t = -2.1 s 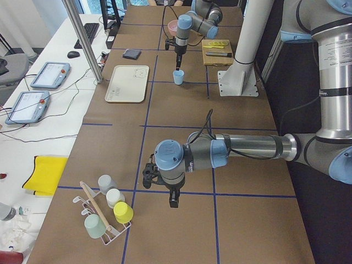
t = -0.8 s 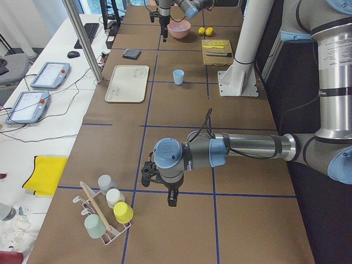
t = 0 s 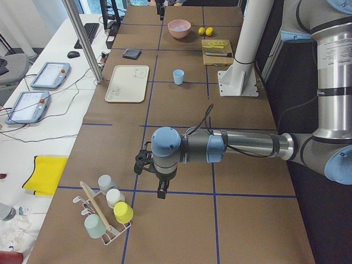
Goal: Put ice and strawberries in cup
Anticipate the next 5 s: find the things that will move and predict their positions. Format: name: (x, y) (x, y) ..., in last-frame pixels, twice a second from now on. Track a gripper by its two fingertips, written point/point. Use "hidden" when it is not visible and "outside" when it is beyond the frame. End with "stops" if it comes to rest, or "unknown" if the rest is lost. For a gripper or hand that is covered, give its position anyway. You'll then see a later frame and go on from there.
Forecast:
small red strawberry: hidden hidden hidden (179, 155) (179, 155) (179, 155) (179, 155) (179, 155) (179, 155) (178, 145) (178, 129)
robot's left gripper: (158, 192)/(165, 172) (155, 191)/(163, 171) (149, 187)/(157, 167) (146, 167)/(152, 149) (157, 155)/(161, 139) (166, 160)/(168, 145) (171, 163)/(173, 149) (177, 161)/(179, 148) (178, 160)/(180, 151) (178, 153)/(179, 149) (178, 136)/(178, 132)
robot's right gripper: (164, 14)/(160, 9) (171, 3)/outside (178, 2)/outside stops

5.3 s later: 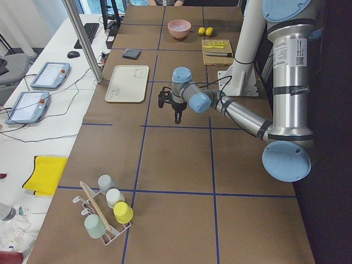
small red strawberry: (178, 121) (174, 99) (175, 86) (176, 74) (175, 69) (179, 69) hidden hidden hidden hidden hidden
robot's left gripper: (178, 125)/(178, 120) (174, 99)/(175, 95) (178, 83)/(178, 80) (175, 75)/(175, 72) (176, 72)/(175, 69) (179, 71)/(178, 68) (178, 71)/(177, 67) (177, 73)/(176, 65) (169, 87)/(172, 78) (158, 114)/(164, 103) (152, 147)/(160, 134)

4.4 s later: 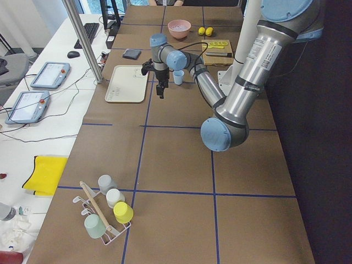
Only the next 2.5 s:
robot's left gripper: (158, 110)/(165, 100) (152, 143)/(160, 130) (157, 183)/(162, 164) (163, 195)/(166, 175) stops

